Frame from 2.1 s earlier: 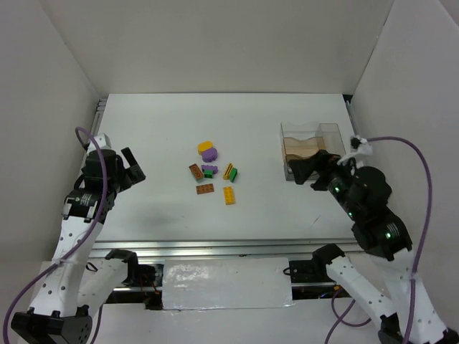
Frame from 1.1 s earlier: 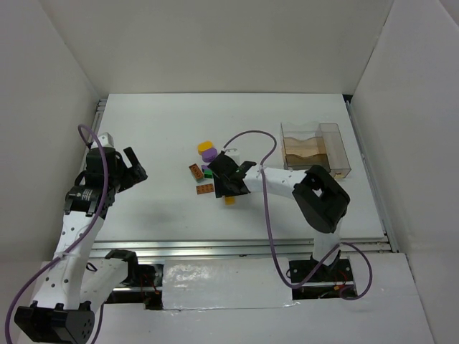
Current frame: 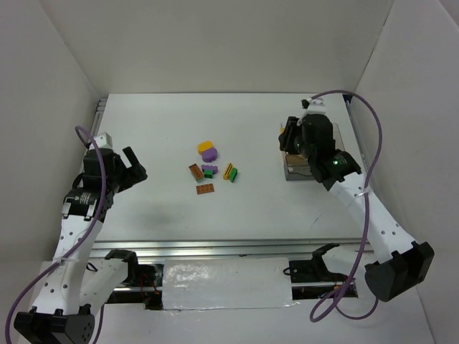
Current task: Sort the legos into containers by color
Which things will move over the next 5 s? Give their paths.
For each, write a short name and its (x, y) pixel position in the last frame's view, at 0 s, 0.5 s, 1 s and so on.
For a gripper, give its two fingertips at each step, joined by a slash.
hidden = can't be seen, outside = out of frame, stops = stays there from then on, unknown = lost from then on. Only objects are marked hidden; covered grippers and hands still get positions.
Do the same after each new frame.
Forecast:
long yellow lego brick: (283, 133) hidden hidden (334, 139) (332, 148) (332, 160) hidden hidden (332, 160) stops
robot's left gripper: (120, 179)/(143, 169) (120, 179)/(143, 168) (127, 179)/(152, 171) (131, 180)/(156, 173) (131, 181)/(156, 174) (132, 181)/(157, 174) (162, 176)/(186, 169) (186, 182)/(208, 175) (190, 192)/(212, 187) (193, 190)/(214, 186) (195, 192)/(212, 189)
robot's right gripper: (280, 137)/(289, 138) (299, 135)/(309, 135) (316, 130)/(325, 132) (333, 136)/(341, 138) (328, 143)/(343, 146) (322, 135)/(344, 143) (283, 139)/(308, 147) (276, 174)/(298, 179) (273, 181)/(294, 185) (271, 184)/(292, 187) (270, 183)/(291, 187)

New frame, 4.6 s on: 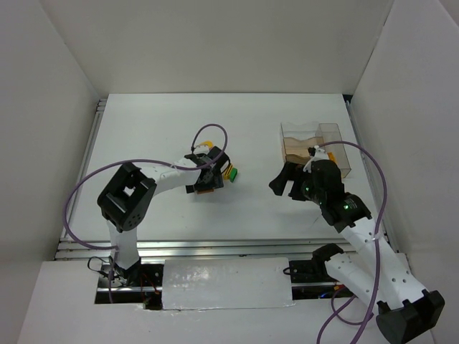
flat brown lego plate: (205, 188) hidden hidden (227, 176) (227, 176) hidden hidden hidden hidden (303, 165) (303, 171)
robot's left gripper: (193, 190)/(214, 187) (195, 194)/(212, 191) (204, 175)/(221, 169) (218, 176)/(233, 166) (217, 177)/(232, 165) (218, 176)/(233, 164) (207, 162)/(228, 149) (171, 172)/(196, 165) (167, 183)/(193, 179) (161, 184)/(187, 179) (169, 179)/(194, 173)
robot's right gripper: (270, 184)/(292, 188) (269, 183)/(290, 186) (262, 184)/(275, 185) (230, 187)/(244, 185) (223, 176)/(234, 174) (224, 168)/(226, 167) (251, 167)/(253, 168) (311, 159)/(313, 162) (308, 154)/(310, 156) (305, 154)/(312, 164) (291, 145)/(303, 156)

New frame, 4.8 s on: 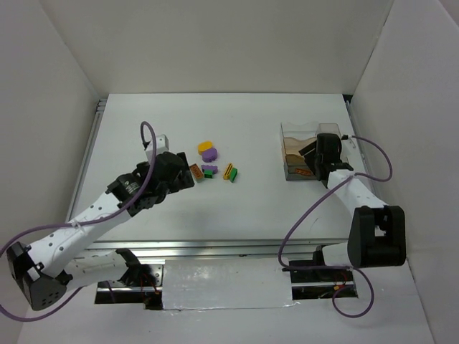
flat brown lego plate: (196, 171) (196, 171) (196, 171) (194, 173) (191, 176) (216, 162) (227, 183) (228, 187) (229, 188) (221, 183) (197, 172)
rounded green lego brick: (199, 177) (199, 177) (199, 177) (196, 178) hidden (224, 167) (230, 190) (230, 195) (229, 197) (242, 192) hidden
robot's left gripper: (163, 182)/(189, 175) (177, 175)/(200, 168) (182, 175)/(202, 169) (181, 178)/(198, 172) (185, 176)/(193, 173) (213, 161)/(219, 161) (229, 188)/(228, 192) (230, 191)/(230, 196) (230, 191)/(229, 196) (222, 184)/(222, 189) (195, 169)/(202, 171)
robot's right gripper: (304, 151)/(313, 165) (282, 152)/(296, 161) (278, 171)/(292, 178) (275, 176)/(290, 182) (269, 180)/(284, 184) (249, 190)/(257, 188) (237, 192)/(240, 186) (230, 194)/(231, 190) (230, 193)/(231, 189) (243, 191)/(243, 186) (299, 139)/(306, 144)

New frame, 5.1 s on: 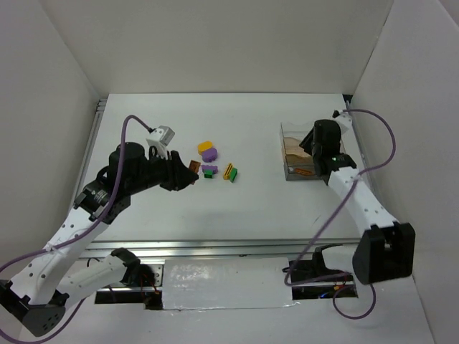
flat brown lego plate: (194, 170) (187, 180) (186, 184) (199, 185) (211, 192) (210, 195) (209, 198) (211, 193) (271, 164) hidden (301, 168)
robot's left gripper: (191, 173)/(198, 176) (182, 187)/(189, 191) (182, 187)/(190, 191) (201, 186)/(206, 190) (212, 193)/(211, 200) (211, 196)/(211, 203) (210, 199)/(210, 206) (210, 191)/(212, 207) (172, 173)/(194, 177) (166, 181)/(189, 185) (166, 181)/(189, 185)
robot's right gripper: (306, 139)/(313, 144) (312, 131)/(319, 136) (306, 136)/(319, 144) (271, 140)/(285, 145) (226, 191)/(226, 178) (212, 203)/(210, 192) (209, 193)/(208, 187) (208, 191)/(208, 185) (268, 156)/(275, 156) (311, 152)/(318, 157) (307, 151)/(320, 159)

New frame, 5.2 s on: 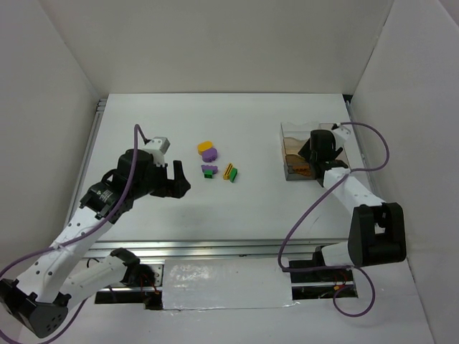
narrow purple lego brick: (209, 169) (209, 169) (209, 169) hidden hidden hidden (231, 181) hidden hidden (255, 168) (275, 143)
small square green lego brick: (208, 174) (208, 174) (208, 174) hidden hidden hidden hidden hidden hidden (230, 195) (223, 195)
robot's left gripper: (167, 181)/(190, 185) (179, 183)/(201, 180) (197, 173)/(216, 172) (200, 176)/(212, 176) (204, 174)/(213, 174) (201, 175)/(211, 176) (225, 187)/(233, 194) (230, 190)/(236, 199) (230, 191)/(236, 200) (228, 192)/(234, 202) (224, 194)/(232, 202)
robot's right gripper: (307, 150)/(320, 159) (289, 144)/(304, 152) (272, 168)/(287, 172) (270, 173)/(285, 175) (269, 174)/(283, 176) (263, 176)/(276, 178) (238, 176)/(252, 177) (232, 184)/(246, 185) (230, 191)/(237, 191) (248, 174)/(254, 175) (282, 138)/(289, 142)

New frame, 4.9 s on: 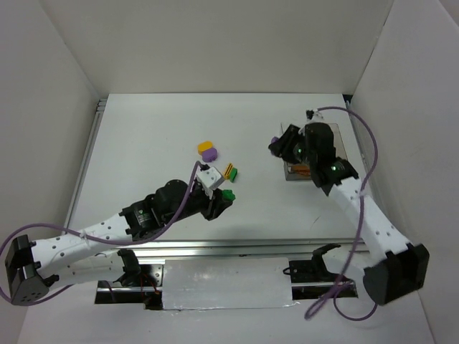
narrow purple lego brick: (275, 143) hidden hidden (296, 135) hidden (296, 135) (296, 135) (296, 135) (296, 135) (296, 135) hidden
small square green lego brick: (227, 196) (209, 193) (208, 197) (208, 200) (213, 202) (233, 213) (241, 215) (241, 216) (240, 216) hidden (263, 169)
robot's left gripper: (225, 194)/(232, 202) (206, 193)/(214, 200) (204, 200)/(213, 206) (204, 200)/(212, 206) (209, 201)/(216, 208) (238, 212)/(240, 223) (243, 214)/(245, 224) (242, 216)/(244, 226) (241, 214)/(243, 226) (236, 193)/(248, 214) (196, 164)/(222, 166)
robot's right gripper: (271, 146)/(279, 149) (298, 127)/(304, 132) (297, 124)/(303, 130) (293, 128)/(304, 138) (272, 123)/(284, 131) (247, 200)/(246, 181) (251, 225)/(245, 205) (241, 222)/(238, 210) (240, 220)/(238, 211) (236, 213)/(236, 205) (243, 185)/(249, 183)

